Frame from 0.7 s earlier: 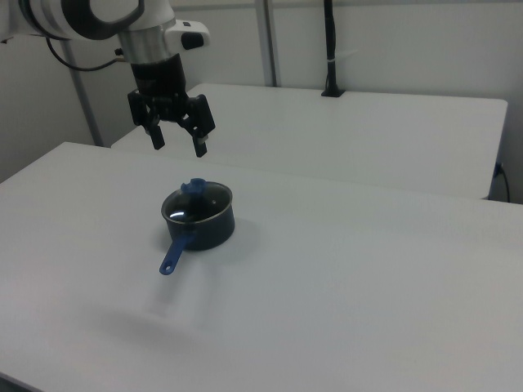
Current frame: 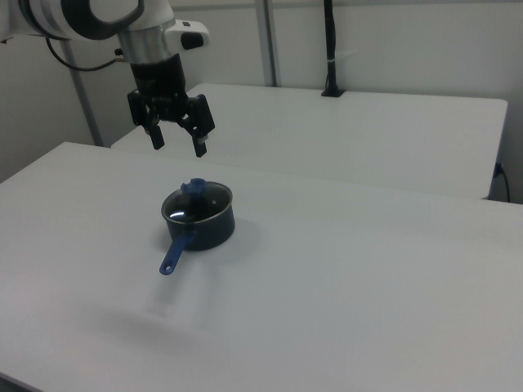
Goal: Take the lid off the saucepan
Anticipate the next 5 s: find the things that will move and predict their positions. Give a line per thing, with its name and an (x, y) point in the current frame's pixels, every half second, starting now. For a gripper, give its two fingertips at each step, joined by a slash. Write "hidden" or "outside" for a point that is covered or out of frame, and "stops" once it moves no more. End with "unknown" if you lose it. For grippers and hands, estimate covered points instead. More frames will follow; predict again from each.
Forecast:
glass lid with blue knob: (197, 201) (197, 201) (197, 201) (197, 201) (197, 200) (195, 192) (194, 184) (166, 180) (154, 210) (163, 270) (184, 297)
gripper: (201, 155)/(163, 148) (205, 157)/(166, 151) (209, 162)/(180, 150) (204, 182)/(182, 168) (201, 193)/(184, 177) (201, 200)/(188, 186) (201, 191)/(193, 182) (185, 175)/(173, 170) (147, 198)/(130, 196) (169, 267)/(147, 265) (210, 302)/(188, 301)

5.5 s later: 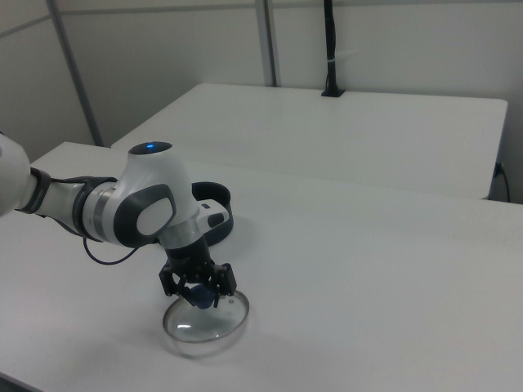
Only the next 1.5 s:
gripper: (220, 308)/(199, 308) (225, 294)/(193, 293) (233, 249)/(195, 246) (206, 179)/(167, 175)

